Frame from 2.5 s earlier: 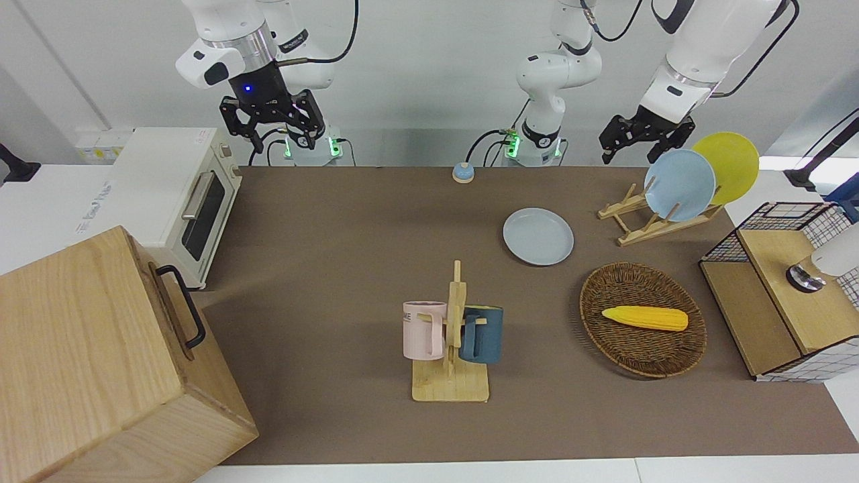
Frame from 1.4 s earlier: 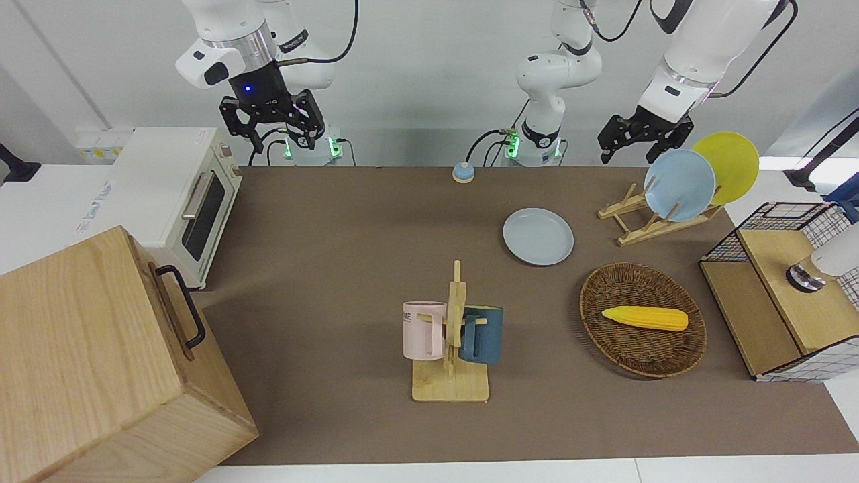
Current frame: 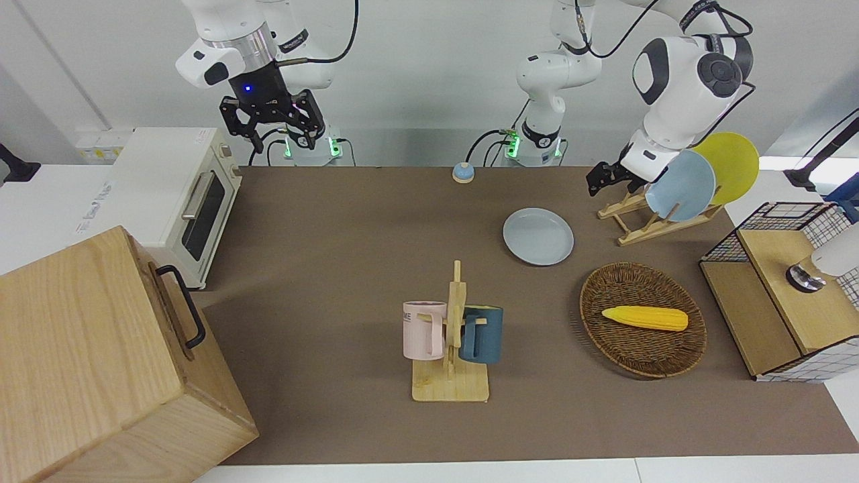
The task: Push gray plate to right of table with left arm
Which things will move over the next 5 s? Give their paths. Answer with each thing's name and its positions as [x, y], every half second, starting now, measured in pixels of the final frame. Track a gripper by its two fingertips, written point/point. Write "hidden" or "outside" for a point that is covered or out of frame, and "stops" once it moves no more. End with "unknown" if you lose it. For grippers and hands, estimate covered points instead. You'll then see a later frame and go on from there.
gray plate: [538, 236] [538, 236] [538, 236] [538, 236] [538, 236] [532, 234] [524, 231] [513, 229] [489, 229] [464, 229] [446, 228]
robot's left gripper: [593, 192]/[629, 189] [578, 204]/[611, 201] [562, 213]/[594, 210] [553, 220]/[582, 217] [551, 224]/[573, 221] [559, 224]/[561, 224] [559, 224]/[560, 224] [540, 225]/[541, 224] [511, 223]/[512, 223] [492, 221]/[493, 221] [473, 219]/[474, 219]

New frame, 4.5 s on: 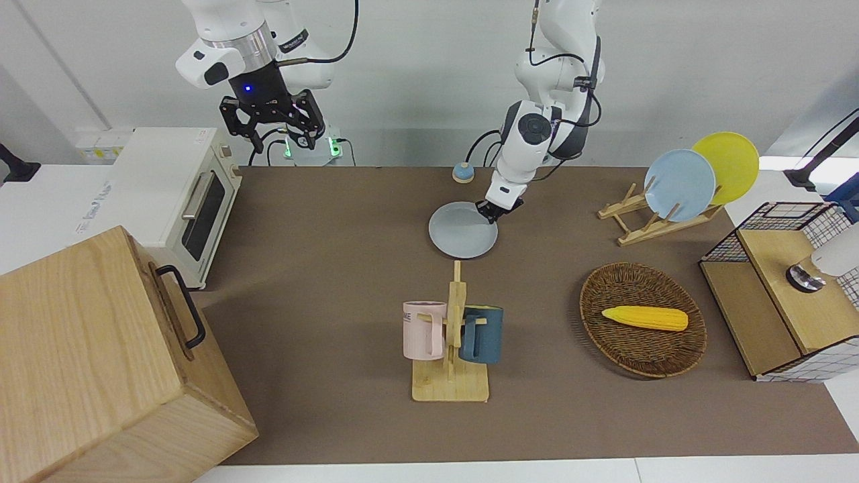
gray plate: [463, 229] [444, 228] [423, 227] [406, 227] [388, 227] [381, 228] [377, 229] stops
robot's left gripper: [491, 221]/[492, 221] [472, 219]/[472, 219] [452, 218]/[452, 218] [436, 220]/[436, 220] [417, 221]/[418, 221] [406, 223]/[407, 223] [396, 225]/[411, 224] [390, 225]/[420, 223] [397, 221]/[428, 219] [422, 215]/[455, 214] [461, 209]/[495, 206]

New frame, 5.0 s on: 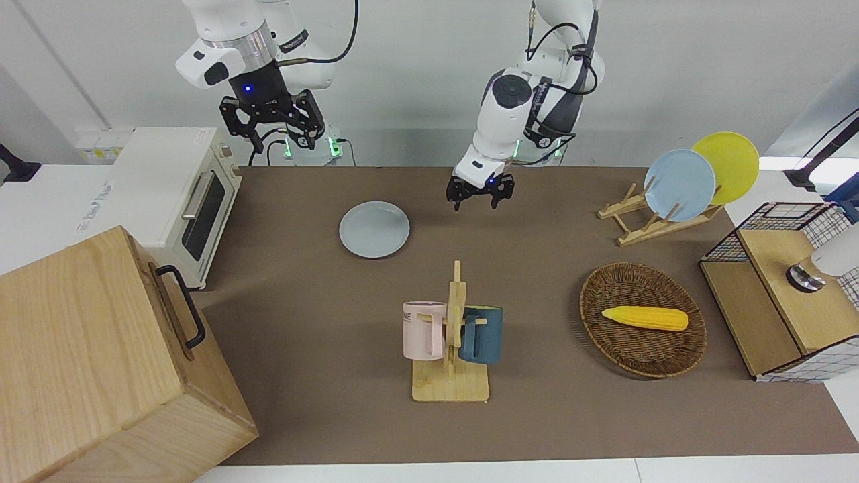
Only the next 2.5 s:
robot's left gripper: [461, 209]/[495, 206] [501, 208]/[536, 206] [555, 198]/[591, 196] [580, 176]/[618, 175] [594, 157]/[633, 155] [609, 148]/[650, 146]

